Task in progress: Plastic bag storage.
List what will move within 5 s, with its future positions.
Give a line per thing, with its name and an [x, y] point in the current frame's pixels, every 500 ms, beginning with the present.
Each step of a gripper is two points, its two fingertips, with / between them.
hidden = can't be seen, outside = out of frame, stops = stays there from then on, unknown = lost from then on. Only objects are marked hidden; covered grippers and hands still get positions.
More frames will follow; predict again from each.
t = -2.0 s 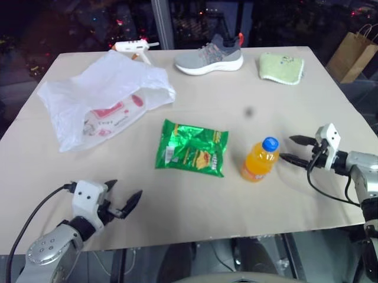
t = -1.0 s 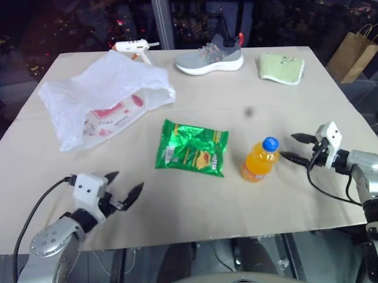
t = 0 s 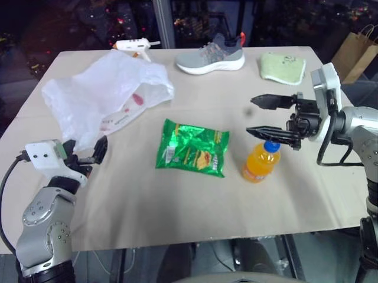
white plastic bag: [105, 97] [106, 94] [107, 94] [112, 100] [115, 104] [127, 105] [127, 119] [121, 132] [116, 142] [111, 149] [110, 150]
orange soda bottle with blue cap: [260, 160] [260, 160] [260, 160] [260, 160] [259, 157] [213, 86] [187, 111] [173, 130] [168, 141] [165, 149] [165, 149]
left gripper: [74, 140]/[106, 136] [86, 142]/[95, 141] [89, 126]/[92, 125] [93, 130]/[96, 129] [106, 132]/[109, 131] [145, 126]/[148, 125] [170, 133]/[173, 132] [172, 137]/[175, 136] [152, 145]/[155, 143] [136, 149]/[139, 148] [136, 147]/[138, 146]
right gripper: [250, 100]/[246, 129] [249, 100]/[245, 128] [248, 110]/[244, 139] [262, 142]/[256, 172] [255, 140]/[250, 160] [213, 68]/[206, 73] [185, 97]/[177, 101] [171, 111]/[162, 114] [171, 106]/[159, 112] [174, 100]/[159, 108] [159, 114]/[156, 117]

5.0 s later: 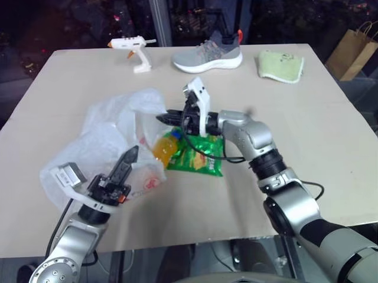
white plastic bag: [110, 150] [127, 118] [154, 100] [157, 106] [159, 110] [161, 111] [162, 113] [165, 116] [163, 117] [159, 120] [160, 119]
orange soda bottle with blue cap: [165, 149] [173, 144] hidden hidden [180, 112] [182, 112] [177, 114] [178, 117] [178, 119] [178, 116] [180, 116]
green snack packet: [192, 148] [202, 152] [207, 153] [206, 154] [203, 156] [221, 153] [221, 126] [209, 120] [196, 121] [174, 128] [172, 133]
left gripper: [136, 147]/[138, 146] [96, 98]/[99, 97] [86, 80]/[89, 78] [102, 99]/[105, 98] [115, 116]/[118, 115] [115, 118]/[118, 117] [125, 124]/[127, 123] [135, 130]/[137, 129] [140, 129]/[142, 128] [157, 133]/[160, 132] [145, 122]/[147, 121]
right gripper: [159, 114]/[156, 117] [196, 75]/[194, 76] [226, 60]/[224, 61] [224, 110]/[221, 117] [219, 161]/[217, 165] [243, 151]/[241, 154] [241, 123]/[239, 124] [227, 111]/[225, 113] [211, 107]/[209, 109] [168, 98]/[165, 100] [212, 104]/[204, 119]

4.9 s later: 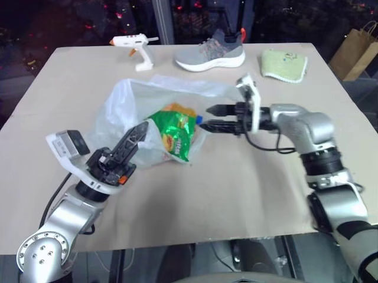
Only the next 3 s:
white plastic bag: [159, 119] [161, 119] [161, 117] [196, 68] [223, 106] [245, 143] [243, 144]
orange soda bottle with blue cap: [180, 116] [180, 116] [178, 116] hidden [262, 130] [263, 120] [262, 121]
green snack packet: [172, 133] [172, 133] [170, 135] [199, 93] [221, 115] [229, 136] [227, 137]
left gripper: [146, 123]/[148, 121] [141, 121]/[144, 120] [146, 125]/[148, 124] [118, 25]/[121, 25] [112, 84]/[124, 85] [118, 186]/[139, 196] [129, 180]/[150, 192]
right gripper: [206, 110]/[198, 125] [236, 78]/[225, 97] [226, 93]/[222, 97] [274, 19]/[271, 19] [286, 90]/[280, 98] [309, 167]/[304, 186] [335, 163]/[321, 182]

